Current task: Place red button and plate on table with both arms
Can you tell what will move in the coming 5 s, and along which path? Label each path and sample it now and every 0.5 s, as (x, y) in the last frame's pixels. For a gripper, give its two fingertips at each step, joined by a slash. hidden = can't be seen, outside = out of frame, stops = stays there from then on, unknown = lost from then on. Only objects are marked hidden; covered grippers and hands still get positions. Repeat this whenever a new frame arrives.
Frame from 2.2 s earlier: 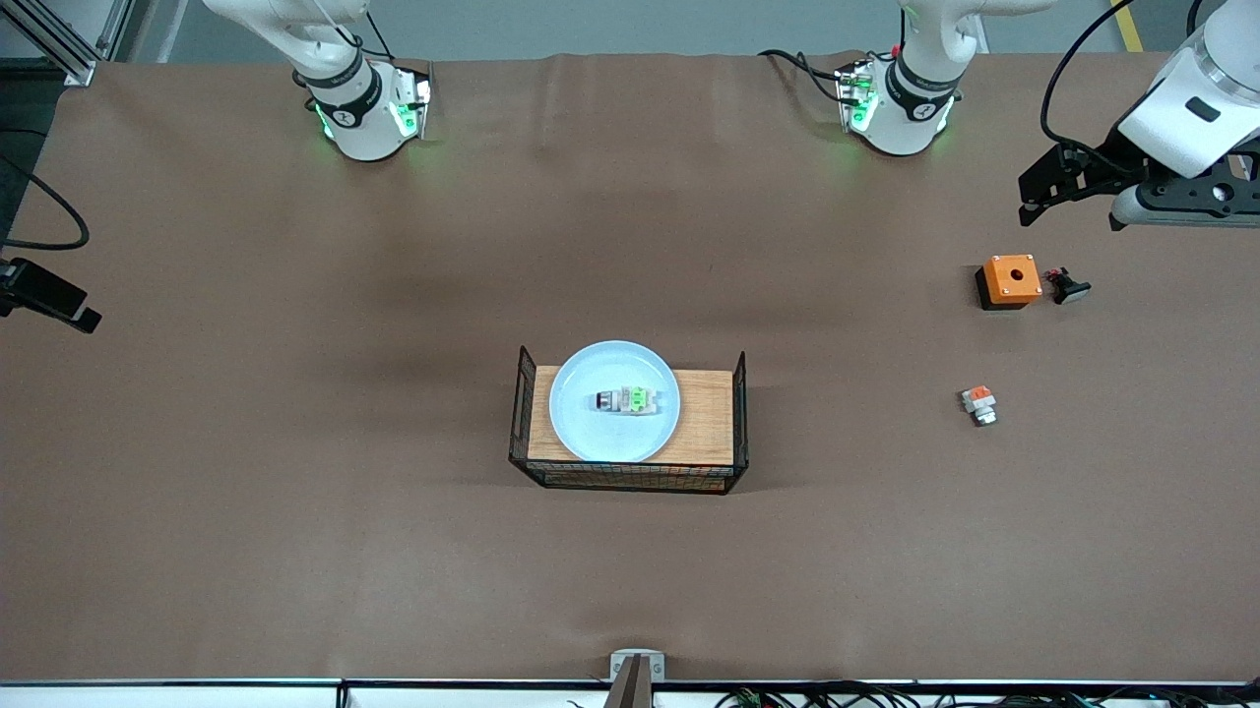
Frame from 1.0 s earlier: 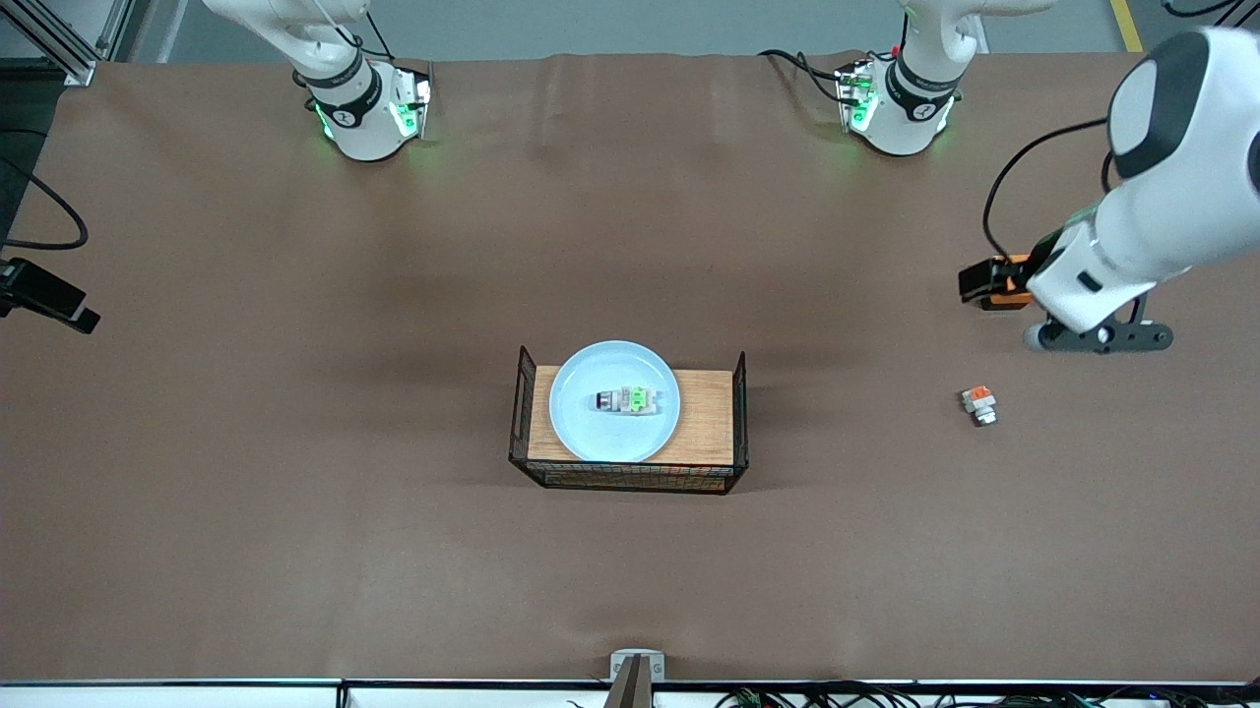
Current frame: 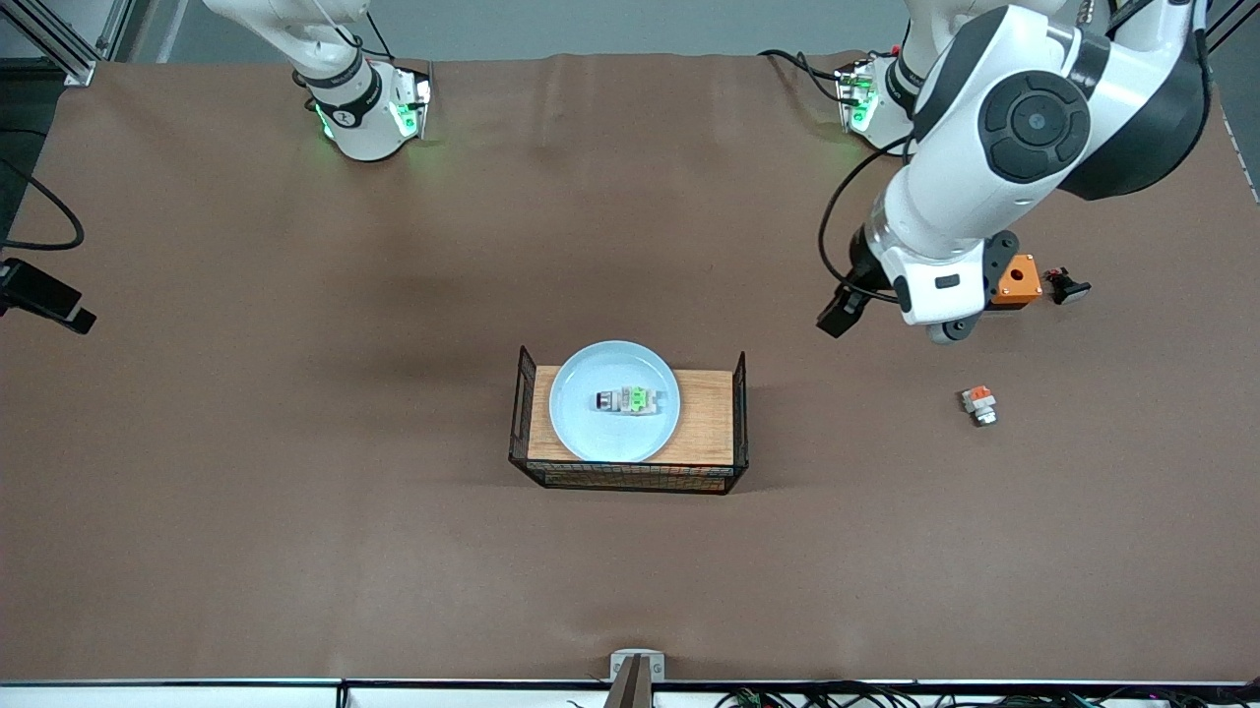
white and green push button: (628, 401) (628, 401) (628, 401) (628, 401) (628, 401) (628, 401) (628, 401) (628, 401) (629, 394) (631, 383) (633, 372)
robot's left gripper: (824, 320)/(858, 261) (747, 361)/(760, 294) (689, 399)/(689, 333) (672, 438)/(663, 377) (650, 427)/(643, 368) (628, 403)/(627, 347) (634, 409)/(634, 352) (636, 411)/(637, 355) (636, 411)/(637, 355) (636, 405)/(637, 365) (639, 394)/(640, 369)

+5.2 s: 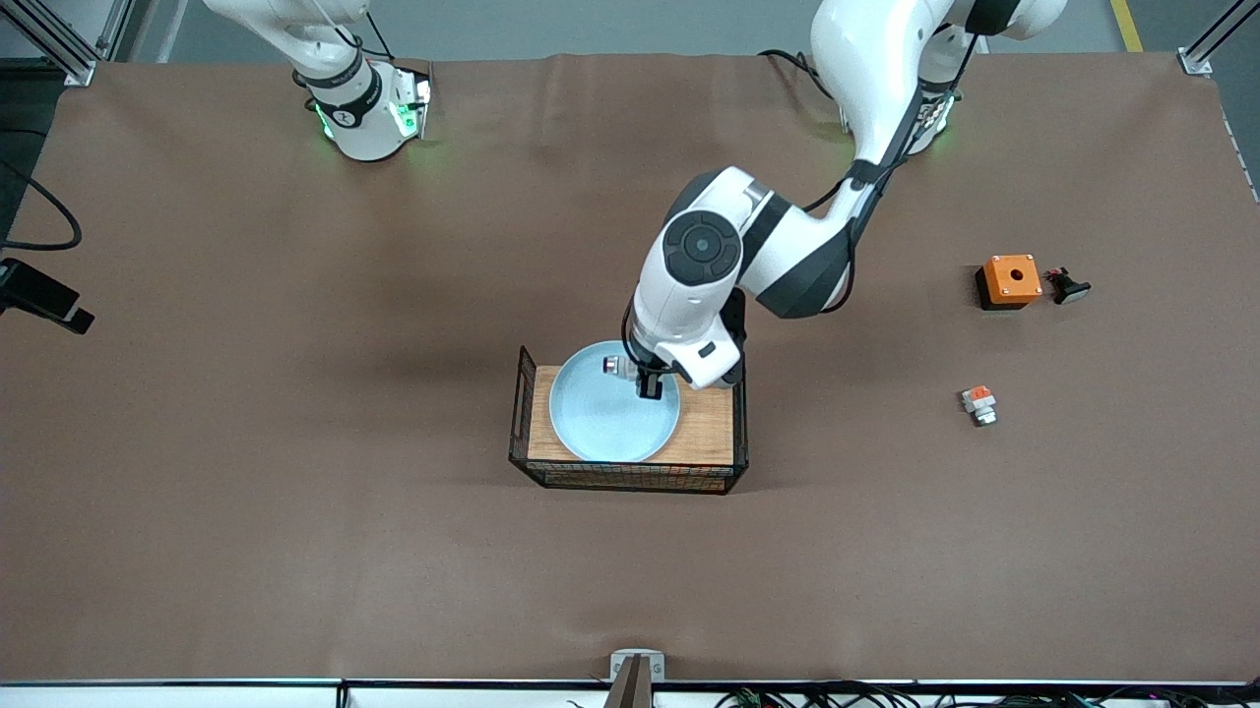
white and green push button: (634, 368) (759, 307) (885, 245) (959, 231) (953, 288) (948, 346) (939, 371) (928, 388) (921, 399) stops
robot's left gripper: (643, 381)/(645, 356) (703, 300)/(714, 273) (858, 239)/(883, 218) (959, 259)/(988, 247) (936, 319)/(962, 315) (935, 366)/(959, 366) (920, 396)/(942, 397) (904, 407)/(940, 407) (918, 403)/(972, 403) (977, 380)/(1036, 376) (1026, 324)/(1092, 320)
robot's right gripper: (6, 309)/(84, 325) (66, 298)/(135, 323) (228, 249)/(281, 297) (396, 222)/(428, 281) (507, 264)/(512, 324) (542, 304)/(550, 359) (570, 325)/(576, 375) (584, 339)/(589, 378) (596, 350)/(599, 379) (601, 361)/(601, 367) (603, 362)/(603, 364)

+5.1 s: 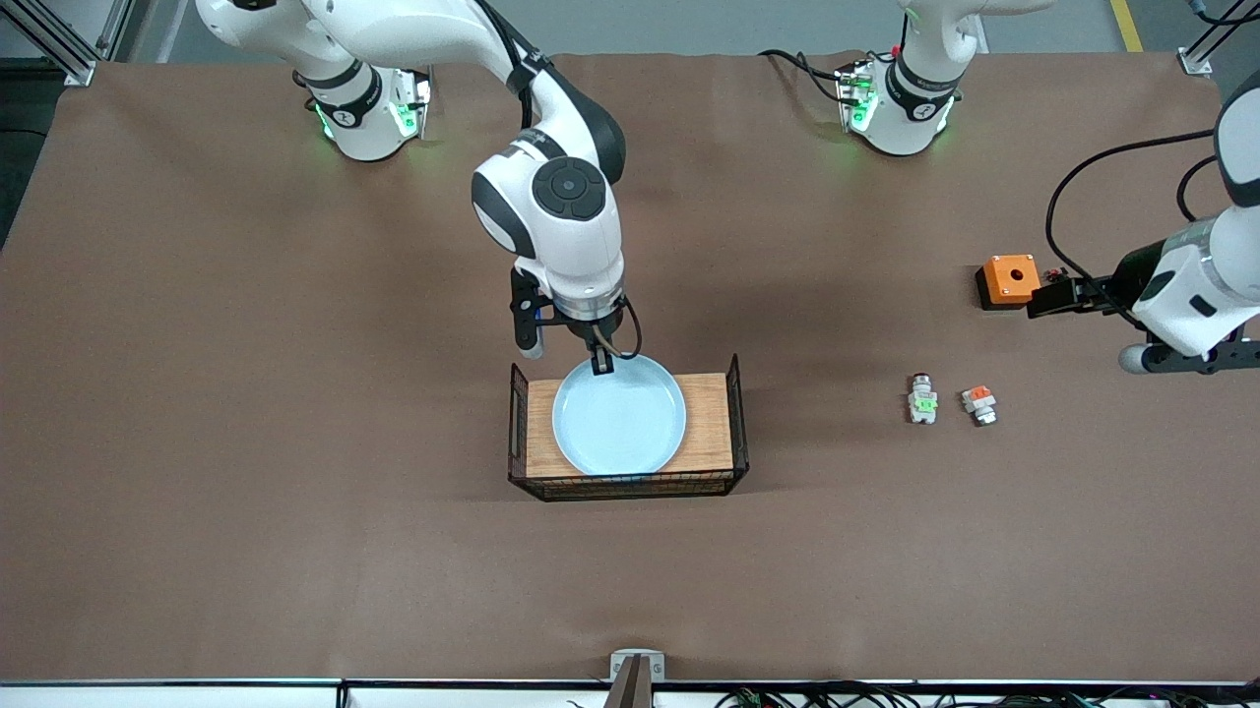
light blue plate: (618, 417) (575, 357) (532, 296) (427, 261) (225, 265) (191, 303) (240, 360) (276, 392) (282, 398) stops
robot's left gripper: (1033, 311)/(1101, 307) (1036, 296)/(1106, 293) (1057, 289)/(1130, 287) (1057, 266)/(1134, 266) (1047, 252)/(1127, 253) (1072, 234)/(1155, 236) (1078, 224)/(1163, 226) (1064, 229)/(1149, 233) (1065, 219)/(1154, 226) (1086, 221)/(1175, 225) (1070, 218)/(1158, 224)
robot's right gripper: (602, 360)/(603, 362) (605, 325)/(606, 328) (563, 248)/(563, 250) (352, 178)/(353, 179) (129, 228)/(131, 228) (109, 299)/(111, 300) (180, 365)/(182, 365) (224, 403)/(226, 403) (230, 414)/(239, 413) (169, 407)/(217, 404) (124, 342)/(184, 352)

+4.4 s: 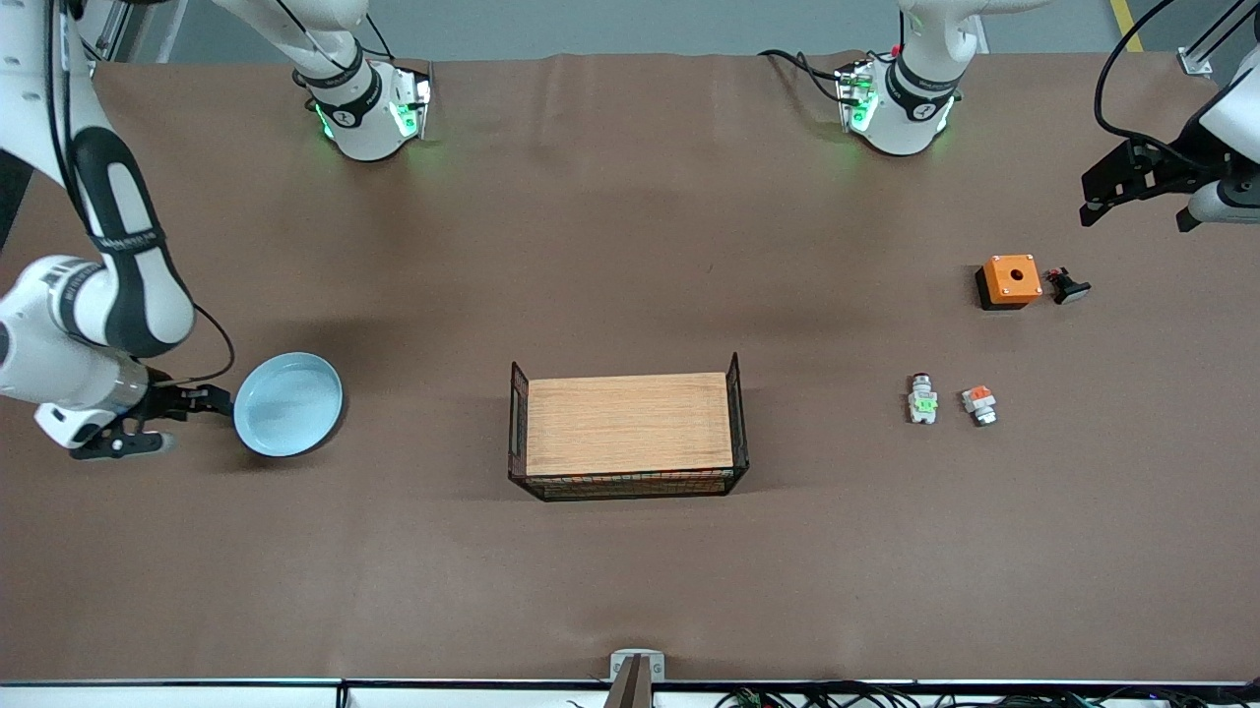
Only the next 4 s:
robot's left gripper: (1086, 221)/(1176, 225) (1074, 219)/(1162, 224) (1058, 211)/(1145, 218) (1054, 207)/(1140, 215) (1061, 206)/(1145, 214) (1056, 206)/(1140, 213) (1065, 211)/(1151, 218) stops
robot's right gripper: (183, 414)/(225, 409) (125, 355)/(183, 362) (102, 293)/(171, 308) (72, 274)/(148, 288) (97, 275)/(176, 284) (70, 257)/(151, 268) stops

